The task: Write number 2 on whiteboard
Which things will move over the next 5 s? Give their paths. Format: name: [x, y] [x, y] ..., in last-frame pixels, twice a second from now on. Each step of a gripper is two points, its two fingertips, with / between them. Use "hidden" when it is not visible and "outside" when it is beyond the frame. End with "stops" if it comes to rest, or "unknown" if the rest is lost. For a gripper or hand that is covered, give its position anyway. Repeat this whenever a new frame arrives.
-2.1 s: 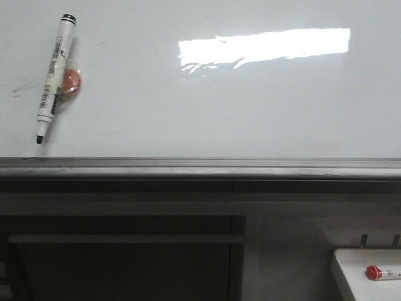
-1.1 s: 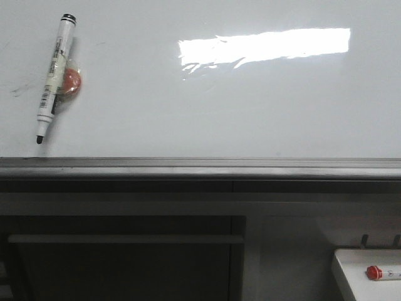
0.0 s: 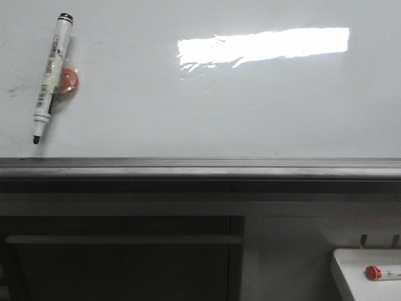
black-tipped white marker with taped red magnet: [59, 78] [59, 78] [59, 78] [59, 78] [57, 78] [80, 38] [88, 13] [77, 16] [71, 18] [71, 19] [95, 15]
left gripper: outside outside outside [57, 64]/[33, 9] [65, 102]/[54, 46] [81, 73]/[80, 27] [80, 56]/[83, 15] [61, 68]/[66, 29] [54, 72]/[59, 33] [54, 73]/[59, 33] outside

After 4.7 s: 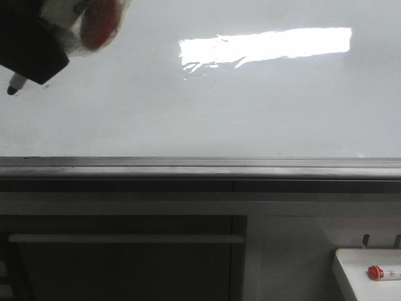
black-tipped white marker with taped red magnet: [73, 19] [109, 12] [146, 5] [156, 2] [147, 1] [159, 18] [156, 62] [167, 84] [248, 74] [303, 62] hidden
right gripper: outside outside outside outside outside outside [150, 61]/[165, 65] [162, 65]/[177, 69] [248, 53]/[263, 58] [306, 40]/[320, 47] outside

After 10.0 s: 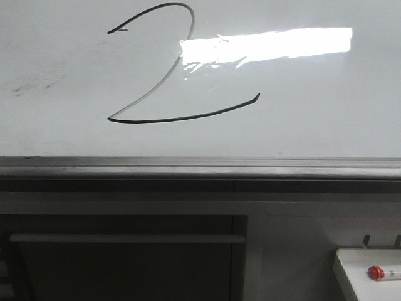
black-tipped white marker with taped red magnet: hidden hidden [63, 6] [62, 2] [69, 8] [72, 13] stops
left gripper: outside outside [81, 19]/[68, 23] [81, 10]/[69, 12] [62, 12]/[88, 5] [51, 13]/[104, 0] outside outside outside outside outside

